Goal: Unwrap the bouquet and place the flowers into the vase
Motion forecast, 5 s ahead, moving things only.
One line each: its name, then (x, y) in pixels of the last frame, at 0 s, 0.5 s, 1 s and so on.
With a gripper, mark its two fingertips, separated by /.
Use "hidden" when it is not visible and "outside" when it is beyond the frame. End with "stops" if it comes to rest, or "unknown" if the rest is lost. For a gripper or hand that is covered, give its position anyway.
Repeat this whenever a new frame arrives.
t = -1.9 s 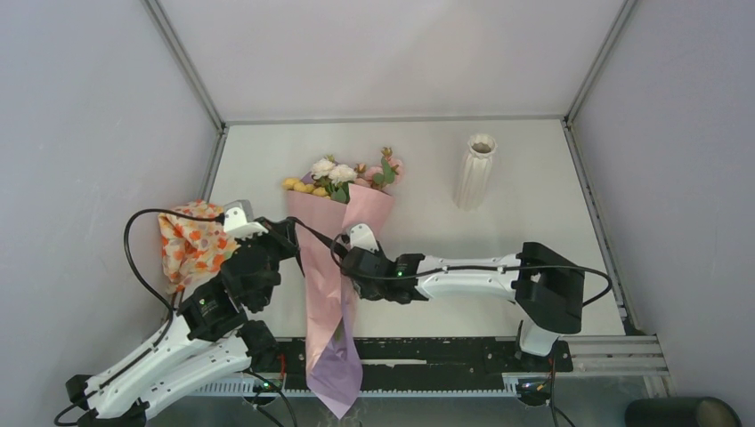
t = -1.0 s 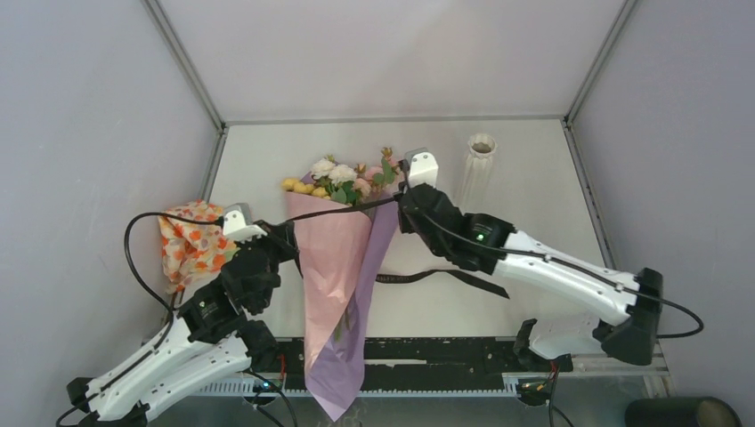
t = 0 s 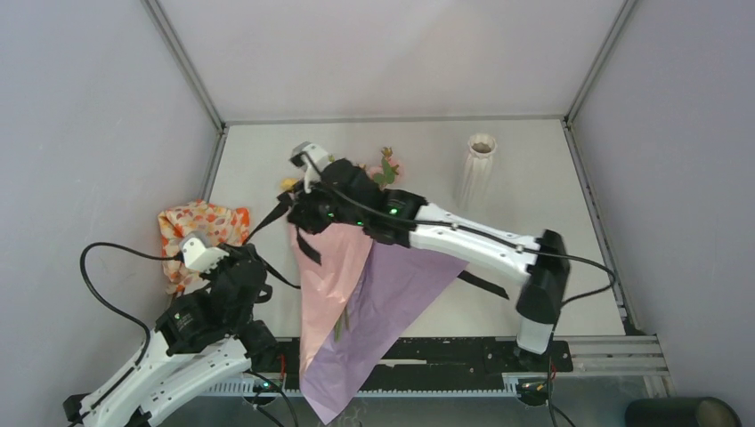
black ribbon: (278, 230) (277, 263) (270, 280) (257, 274) (257, 274) (257, 274) (257, 274) (257, 274) (257, 274) (257, 274) hidden
robot's left gripper: (245, 248)/(249, 244) (228, 260)/(244, 245) (293, 243)/(315, 238) (348, 257)/(375, 263) (344, 262)/(369, 271) (344, 259)/(355, 262) (336, 258)/(364, 264) (333, 262)/(355, 266) (334, 257)/(334, 257) (295, 260)/(295, 260) (264, 275)/(274, 266)
robot's right gripper: (289, 217)/(292, 215) (262, 226)/(279, 213) (364, 206)/(383, 198) (436, 194)/(462, 189) (437, 207)/(462, 202) (433, 214)/(456, 209) (432, 214)/(455, 210) (432, 215)/(455, 210) (430, 217)/(452, 213) (400, 237)/(422, 230) (363, 279)/(385, 269)

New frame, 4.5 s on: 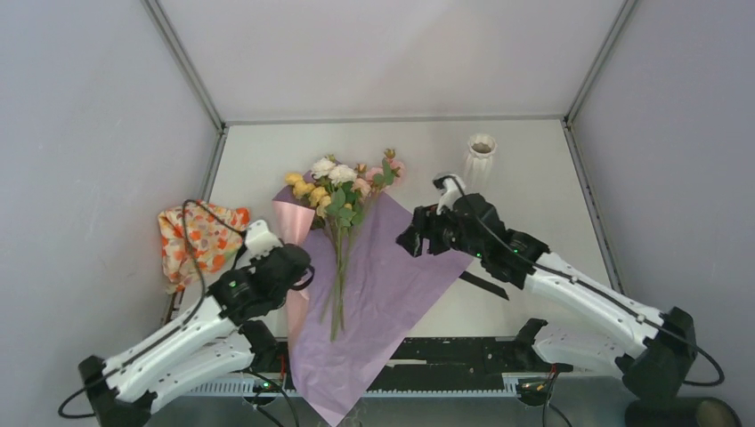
pink and purple wrapping paper: (356, 284) (346, 281) (343, 281) (346, 278) (346, 278) (339, 278) (337, 278) (335, 277) (335, 277) (328, 276) (328, 276)
robot's left gripper: (293, 260)/(293, 260) (263, 275)/(273, 266) (257, 268)/(275, 253) (269, 261)/(288, 248) (268, 260)/(288, 247) (245, 254)/(265, 239) (265, 253)/(285, 241) (281, 254)/(302, 245) (297, 254)/(319, 249) (319, 261)/(338, 260) (349, 273)/(362, 275)
robot's right gripper: (398, 239)/(420, 232) (363, 280)/(385, 270) (372, 302)/(395, 291) (372, 297)/(393, 288) (367, 262)/(387, 258) (356, 274)/(376, 267) (349, 250)/(365, 247) (349, 223)/(360, 223) (355, 231)/(364, 231) (362, 236)/(362, 236) (360, 225)/(360, 225)

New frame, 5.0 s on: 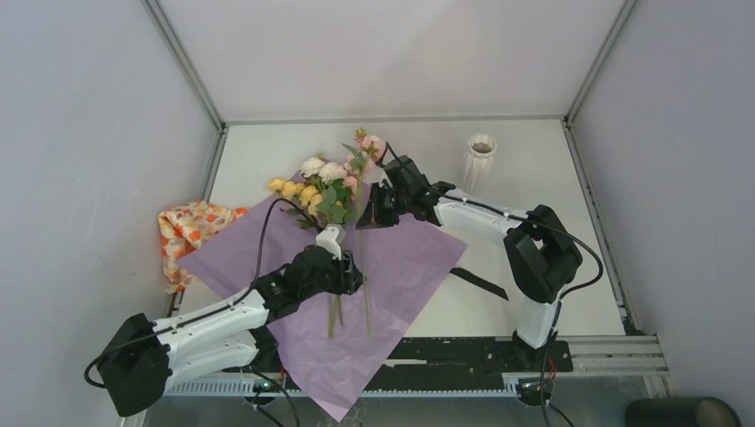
pink flower stem: (365, 198) (366, 205) (364, 205) (363, 208) (362, 209) (358, 211) (358, 210) (364, 209) (373, 213) (380, 210) (397, 183)
robot's left gripper: (351, 274)/(364, 276) (354, 278)/(365, 280) (356, 279)/(366, 282) (361, 279)/(369, 281) (356, 284)/(366, 286) (364, 287)/(370, 288) (365, 293)/(365, 293) (360, 279)/(361, 279) (360, 282)/(360, 282) (367, 298)/(367, 298) (363, 290)/(371, 294)
robot's right gripper: (360, 225)/(360, 225) (362, 230)/(362, 230) (359, 230)/(359, 230) (358, 232)/(358, 232) (356, 235)/(356, 235) (349, 240)/(349, 240) (350, 245)/(350, 245) (347, 244)/(359, 244) (362, 221)/(374, 224) (368, 219)/(368, 219) (377, 193)/(377, 193)

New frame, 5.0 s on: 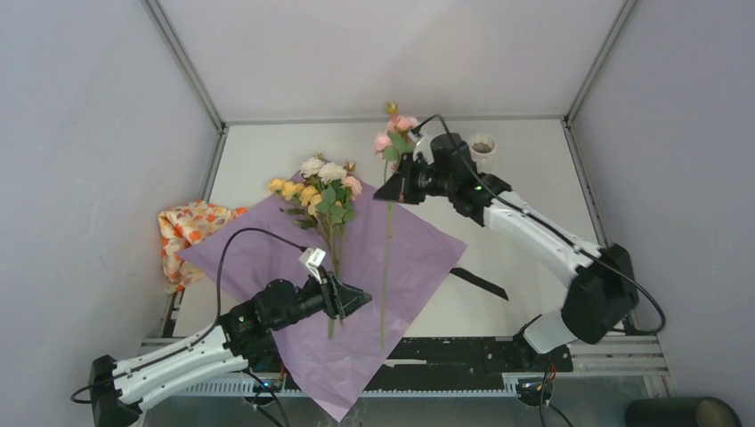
pink flower stem: (393, 186) (488, 117) (659, 97) (631, 67) (605, 75) (561, 90) (538, 101) (531, 103) stops
robot's left gripper: (363, 291)/(370, 295) (362, 270)/(372, 275) (364, 271)/(375, 274) (353, 266)/(365, 269) (349, 265)/(361, 267) (349, 265)/(361, 267) (350, 266)/(363, 268) (349, 264)/(362, 266) (343, 264)/(362, 265) (331, 269)/(348, 267) (334, 271)/(346, 269)
robot's right gripper: (376, 197)/(376, 197) (451, 138)/(451, 138) (613, 81)/(613, 81) (592, 51)/(592, 51) (569, 62)/(569, 62) (533, 92)/(533, 92) (518, 107)/(525, 109) (513, 107)/(540, 114) (512, 120)/(544, 127) (518, 155)/(538, 159) (499, 186)/(511, 187)

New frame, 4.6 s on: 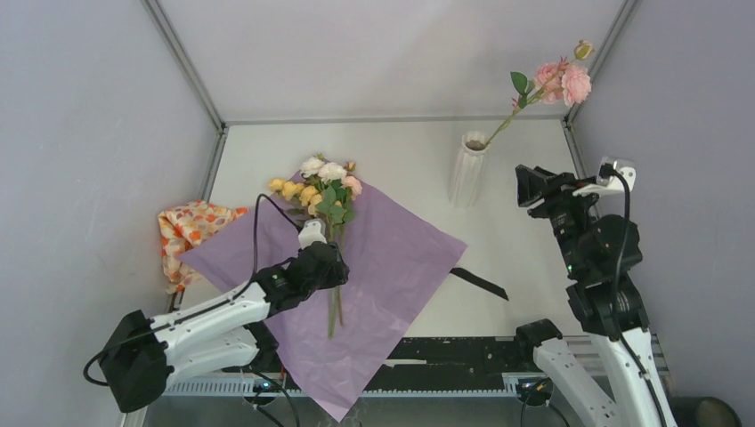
white flower stem: (329, 213) (329, 213) (329, 213) (328, 213) (326, 207) (337, 197) (365, 198) (374, 197) (387, 178) (404, 186) (394, 206)
robot's left gripper: (332, 270)/(346, 268) (332, 271)/(344, 269) (326, 277)/(338, 274) (334, 276)/(334, 276) (333, 268)/(333, 268) (341, 265)/(341, 265) (360, 276)/(360, 276) (367, 282)/(367, 282) (363, 272)/(370, 276) (366, 231)/(382, 245) (372, 223)/(387, 241)
robot's right gripper: (518, 165)/(533, 167) (494, 191)/(505, 191) (464, 205)/(475, 204) (458, 208)/(470, 207) (434, 218)/(445, 216) (376, 243)/(390, 238) (357, 241)/(371, 235) (355, 236)/(355, 236) (370, 230)/(370, 230) (391, 241)/(391, 241) (388, 268)/(388, 268)

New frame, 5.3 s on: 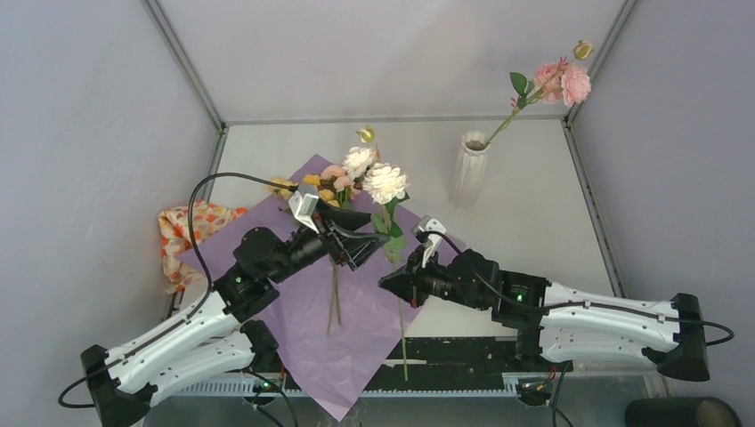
pink flower stem: (531, 106) (531, 106) (531, 106) (531, 106) (531, 106) (531, 106) (539, 108) (537, 105) (497, 84) (511, 85) (512, 85)
white flower stem: (385, 221) (374, 229) (380, 195) (397, 103) (417, 55) (413, 34) (422, 41) (431, 49) (436, 58) (430, 46) (432, 49)
robot's left gripper: (372, 215)/(387, 234) (381, 220)/(386, 227) (392, 203)/(392, 203) (412, 119)/(412, 120) (424, 40)/(424, 41) (406, 1)/(406, 1) (416, 13)/(416, 14) (429, 28)/(429, 29) (436, 37)/(436, 38) (429, 20)/(429, 21) (439, 33)/(439, 34)
robot's right gripper: (381, 281)/(381, 281) (374, 290)/(374, 290) (378, 287)/(394, 267) (443, 263)/(463, 247) (461, 264)/(481, 251) (462, 262)/(485, 249) (466, 258)/(490, 246) (465, 258)/(491, 246) (465, 258)/(490, 246) (457, 260)/(483, 247) (454, 258)/(480, 245)

